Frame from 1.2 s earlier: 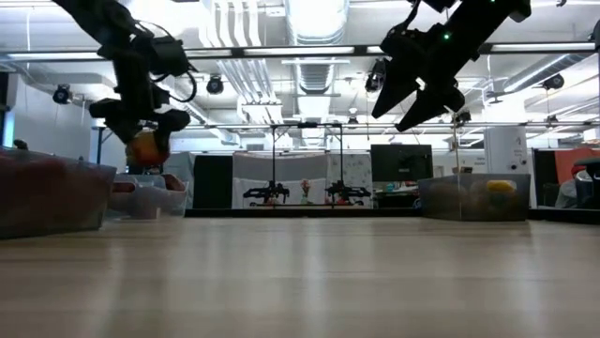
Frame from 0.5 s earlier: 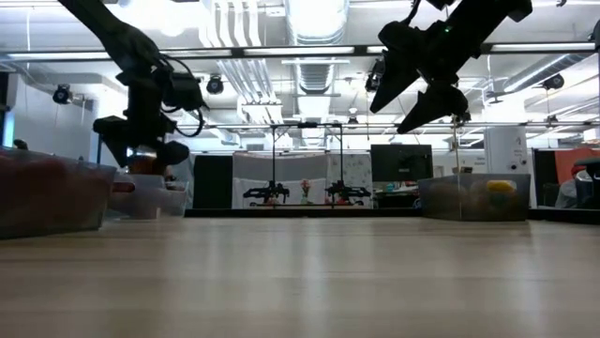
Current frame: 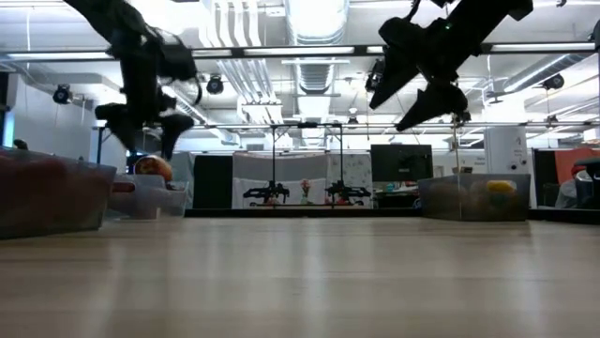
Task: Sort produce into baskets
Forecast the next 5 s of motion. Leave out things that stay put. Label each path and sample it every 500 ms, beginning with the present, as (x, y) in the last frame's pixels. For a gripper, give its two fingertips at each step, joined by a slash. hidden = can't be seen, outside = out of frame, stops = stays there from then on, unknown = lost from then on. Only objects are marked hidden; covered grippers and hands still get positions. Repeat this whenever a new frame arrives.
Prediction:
robot's left gripper: (131, 155)/(165, 163) (203, 98)/(214, 81) (209, 86)/(219, 67) (218, 74)/(187, 45) (200, 74)/(160, 40) (167, 70)/(103, 39) (160, 115)/(115, 99) (159, 105)/(124, 87) (157, 142)/(123, 120) (156, 151)/(123, 130) (156, 152)/(123, 131)
robot's right gripper: (372, 108)/(396, 129) (359, 55)/(365, 68) (406, 77)/(406, 77) (441, 86)/(441, 86) (468, 69)/(468, 69) (489, 45)/(489, 45) (491, 86)/(491, 86) (488, 98)/(488, 98) stops

